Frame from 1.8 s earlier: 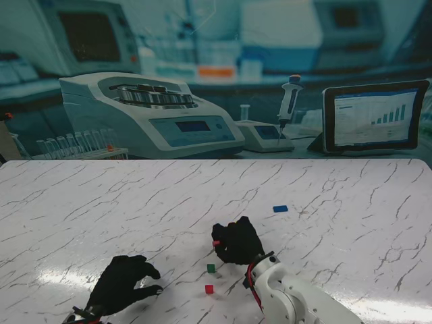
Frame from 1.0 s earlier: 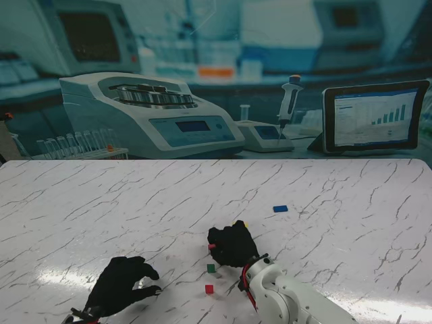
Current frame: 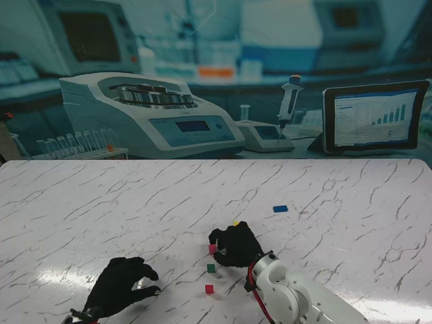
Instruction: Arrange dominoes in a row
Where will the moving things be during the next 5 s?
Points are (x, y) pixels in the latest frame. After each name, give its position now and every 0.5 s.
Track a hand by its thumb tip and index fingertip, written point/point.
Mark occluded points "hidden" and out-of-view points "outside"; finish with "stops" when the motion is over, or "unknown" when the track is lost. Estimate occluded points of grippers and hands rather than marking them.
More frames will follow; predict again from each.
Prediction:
right hand: (215, 254)/(211, 242) (227, 245)/(224, 226) (237, 238)/(235, 216) (240, 234)/(238, 213) (238, 230)/(237, 214) (241, 230)/(237, 221) (241, 231)/(237, 223) (242, 232)/(237, 225) stops

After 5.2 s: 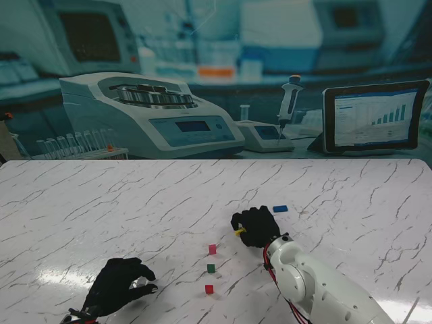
yellow domino: (241, 232) (241, 232) (242, 232) (240, 230) (237, 229) (230, 229) (219, 229) (215, 231) stops
right hand: (242, 234)/(236, 229) (240, 235)/(237, 229) (241, 234)/(238, 229) (241, 232)/(237, 227) (238, 231)/(235, 225) (230, 231)/(228, 224) (219, 232)/(218, 224) (215, 233)/(214, 225) (215, 233)/(213, 226) stops

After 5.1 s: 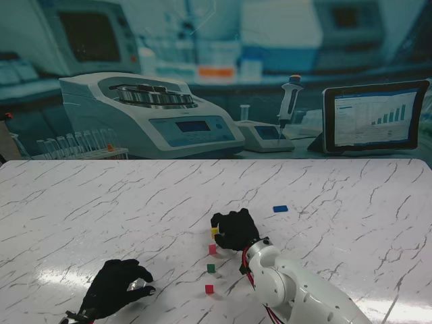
right hand: (216, 237)/(213, 225) (226, 235)/(222, 217) (243, 228)/(239, 208) (264, 220)/(261, 198) (277, 217)/(272, 195) (281, 215)/(275, 195) (279, 215)/(272, 198) (279, 214)/(272, 200) (280, 214)/(274, 204) (281, 214)/(275, 206) (281, 215)/(276, 207)

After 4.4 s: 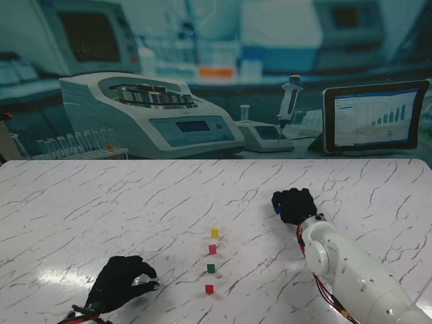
blue domino: (280, 209) (280, 210) (281, 211) (281, 211) (281, 211) (281, 211) (281, 212) (281, 213) (280, 211) (275, 209) (268, 209)
right hand: (281, 214)/(275, 206) (281, 215)/(276, 207) (281, 215)/(276, 209) (281, 215)/(276, 209) (281, 215)/(276, 207) (281, 215)/(277, 208) (280, 216)/(277, 210) (281, 217)/(277, 211) (279, 215)/(276, 208) (274, 213)/(271, 205) (268, 213)/(264, 205)

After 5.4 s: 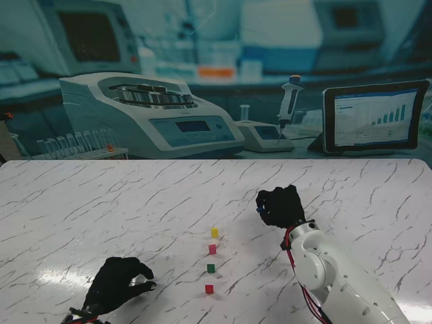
blue domino: (261, 210) (254, 212) (242, 211) (227, 213) (219, 215) (217, 217) stops
left hand: (156, 286)/(152, 278) (155, 286)/(151, 279) (153, 287)/(150, 279) (153, 288)/(149, 280) (151, 289)/(148, 281) stops
right hand: (262, 214)/(259, 206) (256, 215)/(253, 207) (244, 214)/(241, 205) (229, 216)/(226, 207) (220, 219)/(217, 209) stops

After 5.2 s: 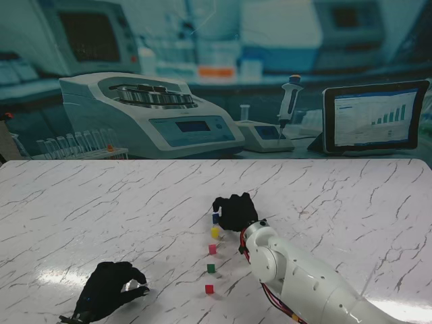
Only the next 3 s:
left hand: (149, 291)/(145, 283) (148, 290)/(144, 282) (148, 289)/(144, 272) (148, 288)/(144, 262) (149, 284)/(145, 254) (152, 283)/(148, 253) (153, 283)/(150, 252)
right hand: (220, 220)/(215, 210) (228, 220)/(223, 204) (246, 218)/(245, 195) (268, 234)/(269, 204) (287, 260)/(287, 227) (294, 271)/(294, 238) (295, 274)/(295, 241)

